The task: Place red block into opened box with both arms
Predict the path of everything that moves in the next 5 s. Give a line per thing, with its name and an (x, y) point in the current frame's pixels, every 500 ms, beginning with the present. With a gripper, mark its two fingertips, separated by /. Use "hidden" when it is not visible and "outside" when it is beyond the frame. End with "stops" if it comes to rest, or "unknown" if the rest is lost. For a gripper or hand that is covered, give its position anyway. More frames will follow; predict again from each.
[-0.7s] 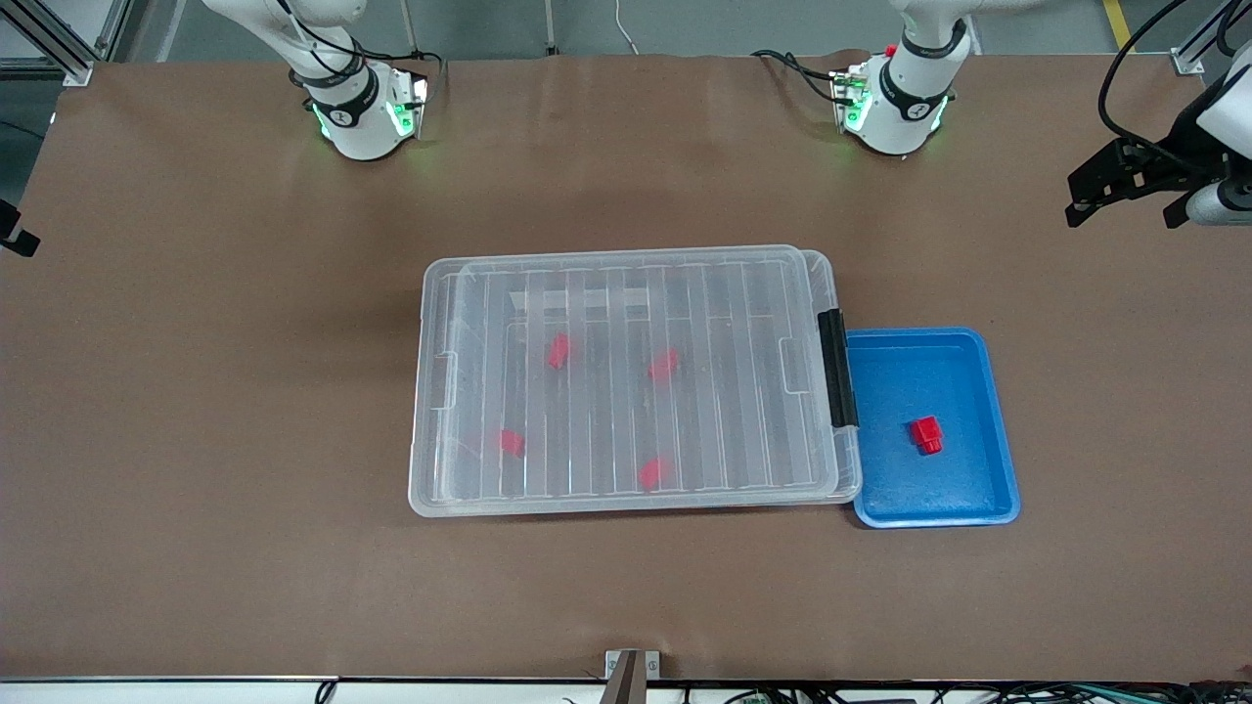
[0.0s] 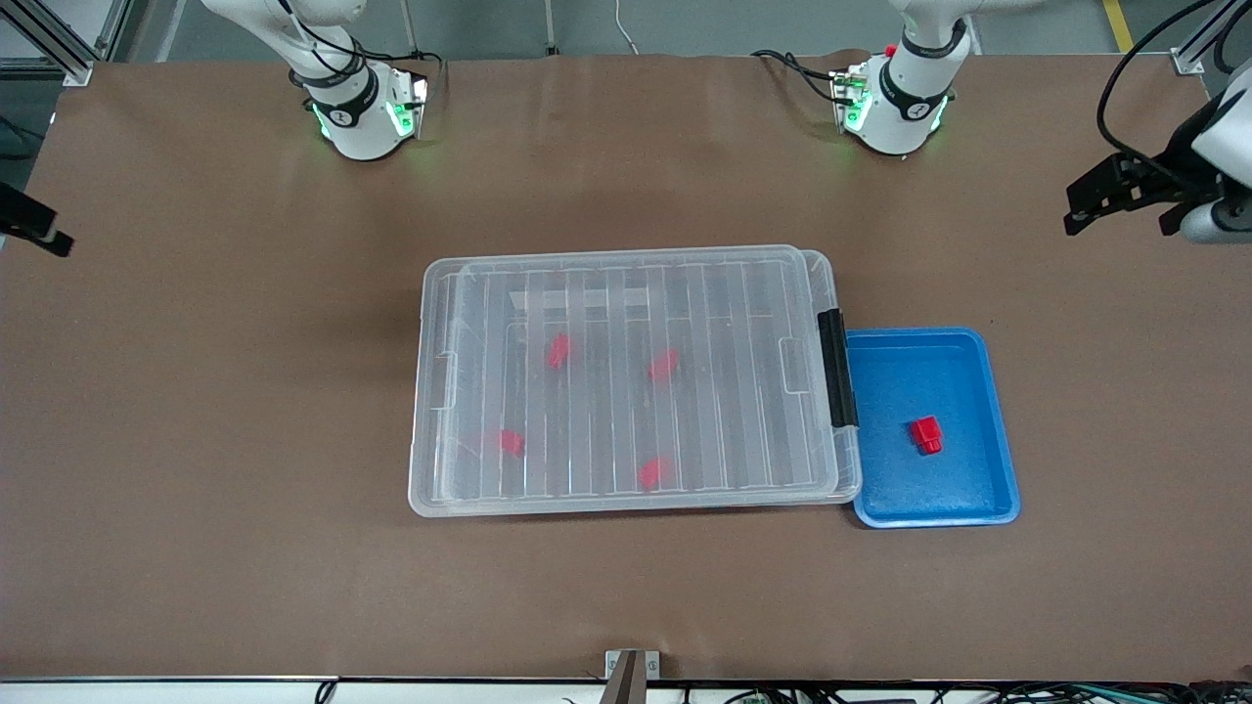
red block: (925, 434) (925, 434) (925, 434) (926, 435) (929, 440) (939, 442) (961, 404) (840, 363) hidden hidden hidden
clear plastic box lid: (620, 379) (620, 379) (620, 379) (619, 379) (604, 380) (546, 381) (505, 381) (481, 383) stops
robot's left gripper: (1069, 230)/(1156, 231) (1004, 340)/(1077, 342) (945, 399)/(1003, 389) (917, 429)/(963, 413) (913, 435)/(945, 424) (923, 435)/(941, 429) (949, 396)/(970, 390) (826, 346)/(848, 341) (735, 342)/(756, 341) (725, 358)/(744, 358) (725, 366)/(745, 365)
robot's right gripper: outside/(74, 250) (230, 334)/(302, 331) (340, 396)/(400, 391) (375, 407)/(433, 401) (358, 409)/(416, 402) (299, 412)/(357, 402) (260, 416)/(319, 402) (227, 419)/(286, 402) (202, 417)/(265, 409) (100, 355)/(173, 370) (9, 254)/(83, 273)

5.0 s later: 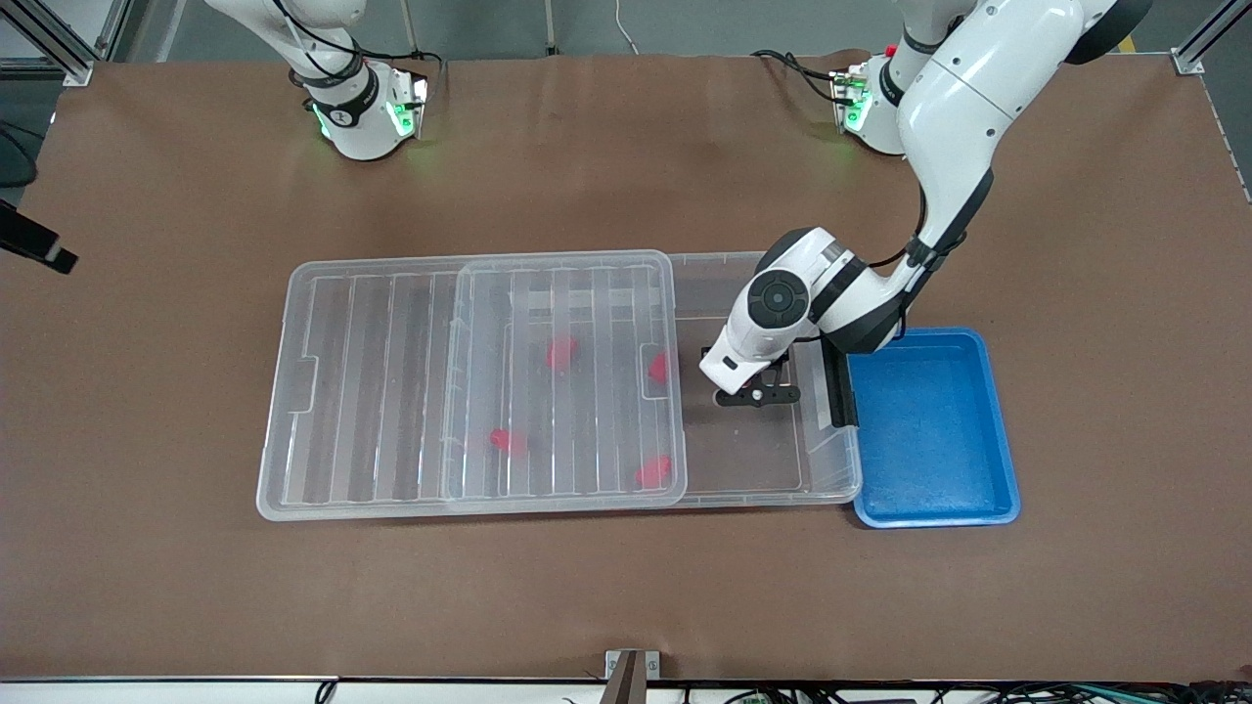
clear plastic box lid: (475, 383) (475, 383) (475, 383) (475, 383) (475, 383) (480, 383) (493, 383) (535, 381) (580, 380) (612, 379) (614, 379)
robot's left gripper: (726, 367)/(746, 366) (719, 371)/(769, 368) (736, 361)/(795, 356) (842, 359)/(917, 351) (949, 334)/(1033, 321) (1043, 270)/(1133, 268) (1067, 215)/(1158, 215) stops
robot's right gripper: (1, 251)/(75, 269) outside/(57, 249) outside/(59, 263) (118, 382)/(141, 381) (212, 405)/(213, 405) (256, 405)/(257, 405) (292, 404)/(292, 404) (337, 400)/(337, 400) (382, 401)/(383, 401) (413, 401)/(414, 401) (407, 405)/(410, 405)

